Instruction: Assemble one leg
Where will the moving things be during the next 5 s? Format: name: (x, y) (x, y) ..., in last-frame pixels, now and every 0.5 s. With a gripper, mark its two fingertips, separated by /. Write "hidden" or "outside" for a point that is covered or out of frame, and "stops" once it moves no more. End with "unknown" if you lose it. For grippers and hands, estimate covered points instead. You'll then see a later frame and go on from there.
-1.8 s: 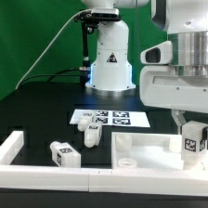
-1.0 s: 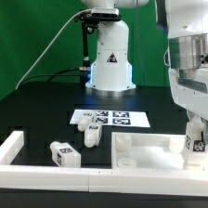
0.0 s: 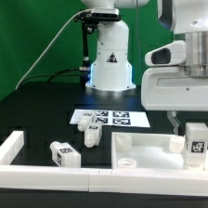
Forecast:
gripper: (185, 135)/outside (174, 137)/outside (185, 136)/(203, 136) (183, 135)/(200, 137) (184, 133)/(196, 138) (179, 132)/(204, 136) (174, 133)/outside (180, 134)/outside (188, 133)/(205, 135) (187, 132)/(198, 136) (188, 132)/(195, 135)

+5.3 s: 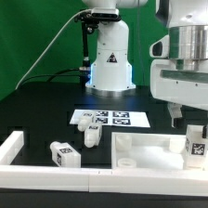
gripper: (181, 128)/outside (176, 129)/outside (180, 134)/outside (190, 134)/(206, 137) (192, 134)/(202, 138) (195, 134)/(200, 138) (192, 131)/(206, 141) (185, 133)/outside (176, 140)/outside (187, 141)/(205, 143) (187, 139)/(199, 144)

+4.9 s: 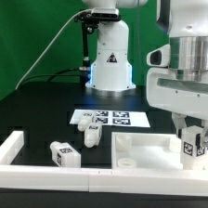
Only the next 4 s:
gripper: (186, 139)/(201, 144) (190, 139)/(196, 144) (196, 139)/(194, 144) (196, 139)/(195, 144) (193, 134)/outside (184, 136)/outside (187, 141)/outside (188, 141)/(201, 146) (195, 141)/(197, 146)

